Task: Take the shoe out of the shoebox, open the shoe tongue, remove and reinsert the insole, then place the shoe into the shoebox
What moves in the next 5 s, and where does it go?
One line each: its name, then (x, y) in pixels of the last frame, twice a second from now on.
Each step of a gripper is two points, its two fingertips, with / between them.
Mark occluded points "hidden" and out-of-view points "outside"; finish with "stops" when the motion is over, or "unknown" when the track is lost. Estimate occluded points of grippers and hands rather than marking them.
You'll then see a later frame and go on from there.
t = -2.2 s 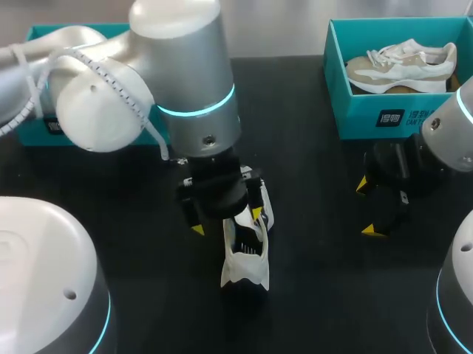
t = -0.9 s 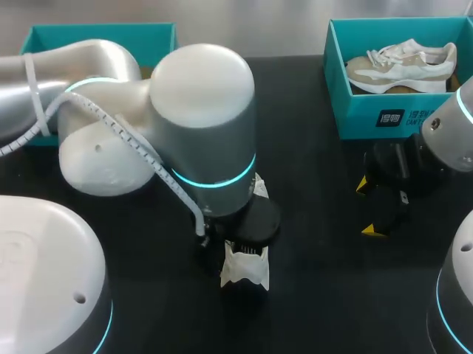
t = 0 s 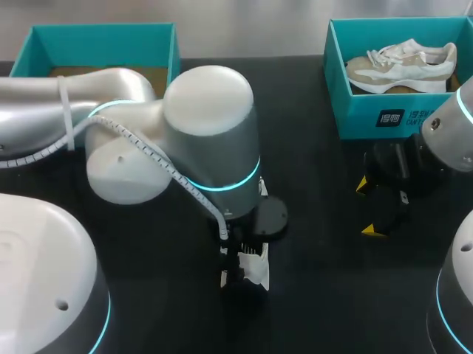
white sneaker with black logo: (247, 230) (247, 230) (247, 230) (247, 230) (248, 227) (247, 206) (231, 153) (215, 101) (204, 65) (187, 46) (142, 16)
robot's left gripper: (241, 233)/(237, 275) (247, 248)/(244, 289) (253, 258)/(253, 296) (248, 263)/(247, 297) (245, 274)/(244, 285) (242, 262)/(241, 269) (222, 217)/(221, 224) (190, 137)/(187, 143) (184, 116)/(182, 122) (161, 85)/(159, 92) (113, 47)/(110, 53)

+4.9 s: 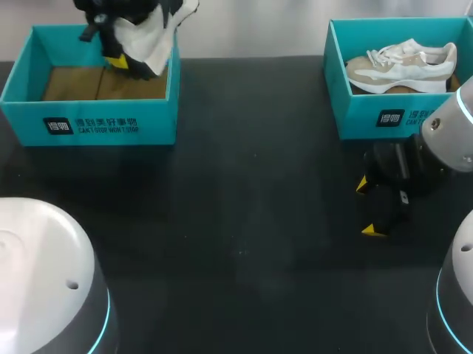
white sneaker with black logo: (154, 20) (96, 0) (93, 0) (66, 0) (39, 0) (21, 0) (10, 0) (11, 3) (29, 9) (47, 15) (66, 25)
robot's left gripper: (123, 53)/(119, 59) (74, 23)/(72, 28) (74, 19)/(71, 24) (31, 4)/(30, 9) outside outside outside outside outside outside outside

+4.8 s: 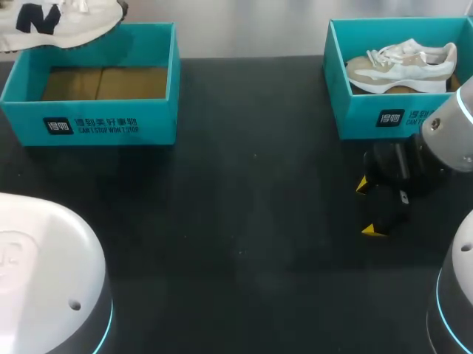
white sneaker with black logo: (58, 19) (78, 33) (81, 46) (88, 61) (92, 67) (98, 76) (97, 83) (98, 91) (101, 98) (103, 102) (103, 103)
robot's left gripper: outside (9, 28)/(2, 27) (17, 40)/(10, 38) (26, 55)/(19, 54) (27, 58)/(20, 57) (39, 71)/(32, 70) (35, 79)/(29, 78) (37, 87)/(31, 86) (42, 96)/(36, 94) (45, 101)/(39, 100) (49, 104)/(40, 102)

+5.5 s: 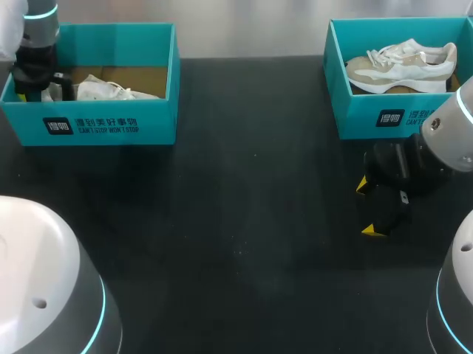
robot's left gripper: (62, 101)/(27, 95) (60, 81)/(23, 78) (40, 63)/(1, 60) (28, 60)/outside stops
robot's right gripper: (365, 228)/(360, 191) (365, 228)/(360, 191) (365, 228)/(360, 191) (365, 228)/(360, 191) (368, 211)/(369, 176) (378, 150)/(393, 118) (378, 134)/(397, 103) (402, 66)/(435, 45) (399, 50)/(438, 32) (409, 36)/(448, 22) (415, 32)/(455, 17)

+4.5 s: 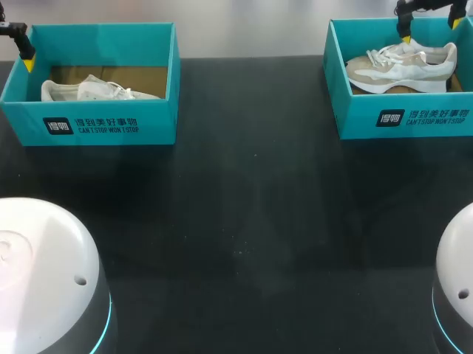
robot's right gripper: (409, 36)/(448, 22) (415, 32)/(455, 17) (423, 38)/(461, 27) (422, 38)/(459, 26) (428, 38)/(465, 29) (430, 47)/(465, 40) (434, 54)/(469, 48) (432, 58)/(464, 53) (434, 63)/(458, 60) (433, 68)/(459, 65) (438, 69)/(453, 68)

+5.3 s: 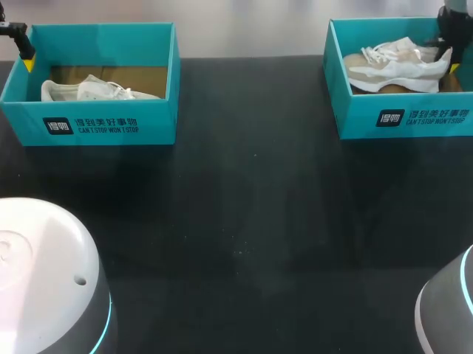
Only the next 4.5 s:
beige and white sneaker: (398, 67) (400, 57) (406, 43) (412, 29) (413, 18) (407, 8) (409, 12) (397, 38) (388, 59) (385, 63)
robot's right gripper: (442, 67)/(447, 67) (448, 54)/(454, 54) (462, 35)/(469, 34) outside outside outside outside (472, 27)/outside (458, 56)/(467, 55) (454, 63)/(463, 62)

